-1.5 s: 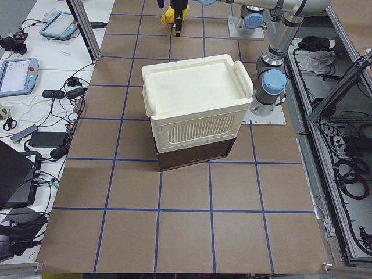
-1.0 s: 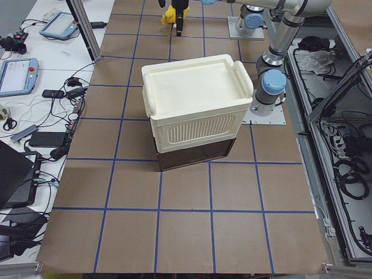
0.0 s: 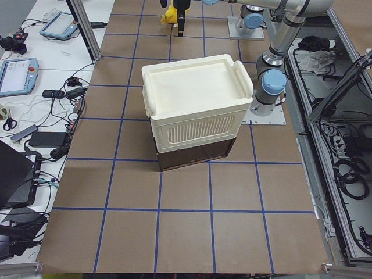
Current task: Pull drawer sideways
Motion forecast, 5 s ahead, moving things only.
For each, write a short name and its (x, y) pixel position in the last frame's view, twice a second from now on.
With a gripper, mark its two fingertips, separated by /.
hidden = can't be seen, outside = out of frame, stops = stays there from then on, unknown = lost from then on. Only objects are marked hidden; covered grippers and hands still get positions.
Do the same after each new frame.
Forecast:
black gripper: (180, 36)/(181, 33) (180, 36)/(181, 33) (181, 36)/(181, 33) (181, 36)/(181, 33) (182, 43)/(182, 39) (184, 53)/(184, 49) (186, 63)/(186, 59) (189, 72)/(188, 69) (188, 80)/(187, 77) (186, 88)/(186, 85) (185, 95)/(185, 91)

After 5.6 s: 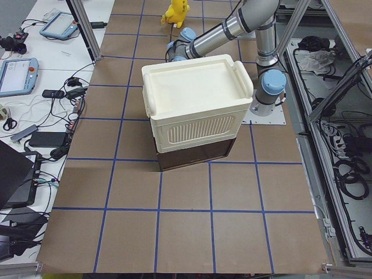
black gripper: (184, 97)/(184, 94) (183, 98)/(183, 95) (183, 97)/(183, 95) (184, 96)/(184, 94) (184, 94)/(184, 92) (185, 92)/(185, 90) (185, 90)/(185, 89) (185, 89)/(185, 87) (185, 88)/(185, 85) stops

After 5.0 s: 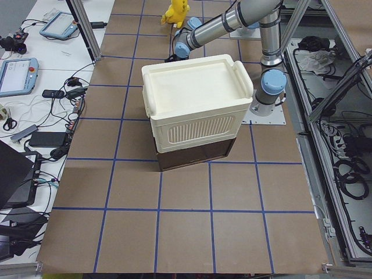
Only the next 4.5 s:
black gripper: (184, 87)/(184, 83) (184, 85)/(184, 81) (184, 84)/(184, 80) (184, 83)/(184, 79) (183, 78)/(183, 75) (182, 67)/(182, 63) (181, 51)/(181, 48) (180, 35)/(180, 32) stops

